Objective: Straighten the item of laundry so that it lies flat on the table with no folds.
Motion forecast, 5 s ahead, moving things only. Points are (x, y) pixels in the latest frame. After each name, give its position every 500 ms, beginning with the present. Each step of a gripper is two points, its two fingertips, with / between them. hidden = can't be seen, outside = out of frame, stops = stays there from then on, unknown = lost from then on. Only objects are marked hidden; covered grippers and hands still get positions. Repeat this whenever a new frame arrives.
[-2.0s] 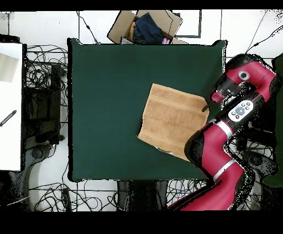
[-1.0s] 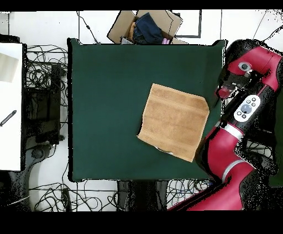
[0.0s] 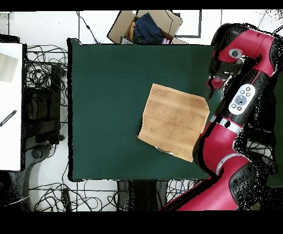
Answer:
gripper: (210, 99)/(212, 94) (209, 99)/(211, 95) (202, 100)/(206, 95) (191, 103)/(196, 99) (184, 111)/(190, 107) (175, 117)/(181, 112) (167, 121)/(173, 116) (158, 128)/(163, 121) (145, 134)/(151, 127) (136, 141)/(141, 133) (128, 148)/(134, 141)

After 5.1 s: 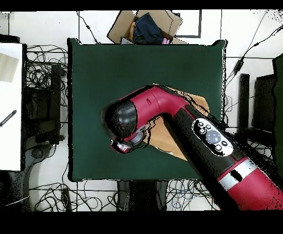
gripper: (127, 151)/(133, 143) (126, 156)/(132, 149) (132, 162)/(138, 155) (135, 169)/(141, 162) (134, 176)/(140, 169) (132, 182)/(138, 176) (129, 188)/(136, 183) (129, 191)/(136, 186) (130, 196)/(137, 191) (126, 197)/(133, 192) (124, 190)/(130, 186)

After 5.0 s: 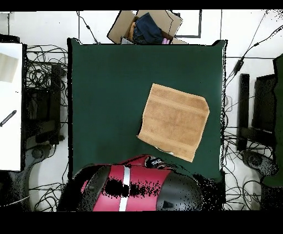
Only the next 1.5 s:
gripper: (124, 191)/(131, 187) (124, 186)/(130, 182) stops

